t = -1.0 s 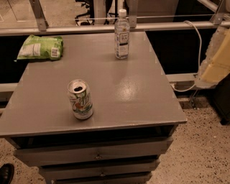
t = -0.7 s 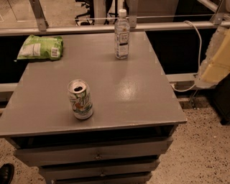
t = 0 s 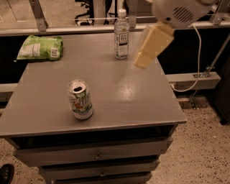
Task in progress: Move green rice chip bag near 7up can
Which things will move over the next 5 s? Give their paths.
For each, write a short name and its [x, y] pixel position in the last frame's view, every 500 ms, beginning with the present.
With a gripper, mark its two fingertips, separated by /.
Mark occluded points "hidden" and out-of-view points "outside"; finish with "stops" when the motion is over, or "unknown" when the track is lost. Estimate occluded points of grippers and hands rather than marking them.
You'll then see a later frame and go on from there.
green rice chip bag: [41, 48] [41, 48] [41, 48] [41, 48] [41, 48] [41, 48] [41, 48] [39, 48] [37, 48] [42, 43] [47, 38]
robot gripper: [137, 67]/[148, 32] [120, 67]/[133, 33] [105, 62]/[116, 31] [79, 49]/[88, 24] [63, 50]/[71, 27] [50, 55]/[60, 34] [42, 61]/[55, 40] [43, 59]/[50, 45] [43, 57]/[46, 50] [49, 50]/[51, 44] [54, 43]/[56, 37]

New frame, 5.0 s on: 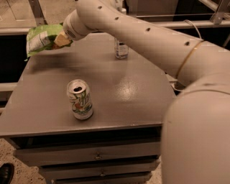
green rice chip bag: [47, 38] [73, 36] [98, 33] [126, 42] [143, 56] [144, 69] [135, 78] [126, 86] [120, 91] [116, 91] [116, 91]
robot gripper: [54, 43]/[56, 37] [80, 42]/[81, 36] [106, 41]/[107, 35] [133, 51]/[133, 44] [149, 64]/[148, 57] [151, 78]/[150, 70] [144, 86]/[143, 78] [136, 93]/[135, 85] [130, 97]/[129, 89] [127, 96]/[125, 88] [134, 99]/[141, 77]

